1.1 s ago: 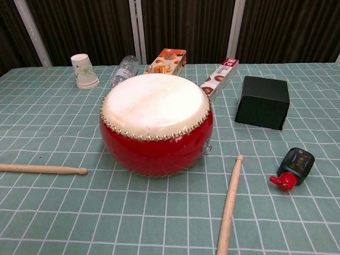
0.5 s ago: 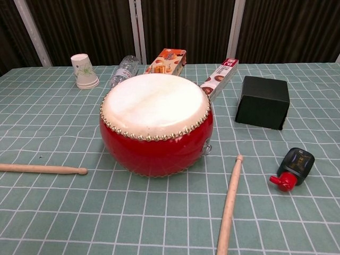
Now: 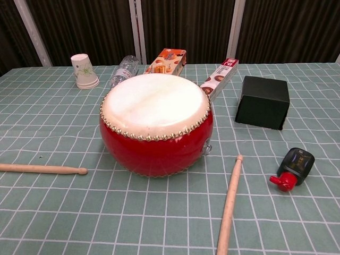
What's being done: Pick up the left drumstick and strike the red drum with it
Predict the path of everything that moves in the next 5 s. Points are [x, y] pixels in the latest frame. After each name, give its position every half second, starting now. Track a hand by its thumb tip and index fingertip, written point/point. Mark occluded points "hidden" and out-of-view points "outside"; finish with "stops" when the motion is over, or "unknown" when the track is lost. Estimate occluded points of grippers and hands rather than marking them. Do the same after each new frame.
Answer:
wooden drumstick: [33, 168] [33, 168] [33, 168] [33, 168] [33, 168] [33, 168] [33, 168] [33, 169] [34, 163] [36, 125] [42, 56]
left robot hand: outside outside outside outside outside [1, 167]/[15, 149] [6, 169]/[18, 155] [12, 171]/[20, 161] [16, 167]/[20, 159] [16, 132]/[20, 121] [21, 68]/[21, 52]

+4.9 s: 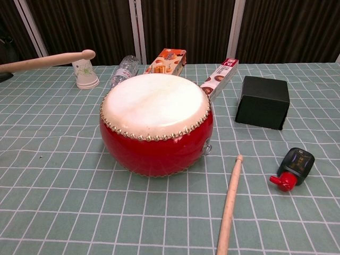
wooden drumstick: [33, 64] [80, 24] [99, 67] [91, 98] hidden [110, 48] [83, 67] [60, 57] [31, 141] [24, 164] [28, 169]
left robot hand: [12, 75]/[13, 59] [56, 39]/[56, 23] [77, 75]/[80, 63] [71, 108]/[76, 97] outside [88, 54]/[91, 39] [61, 74]/[64, 61] [37, 66]/[39, 51] [10, 145]/[13, 135] [0, 159]/[16, 139] outside

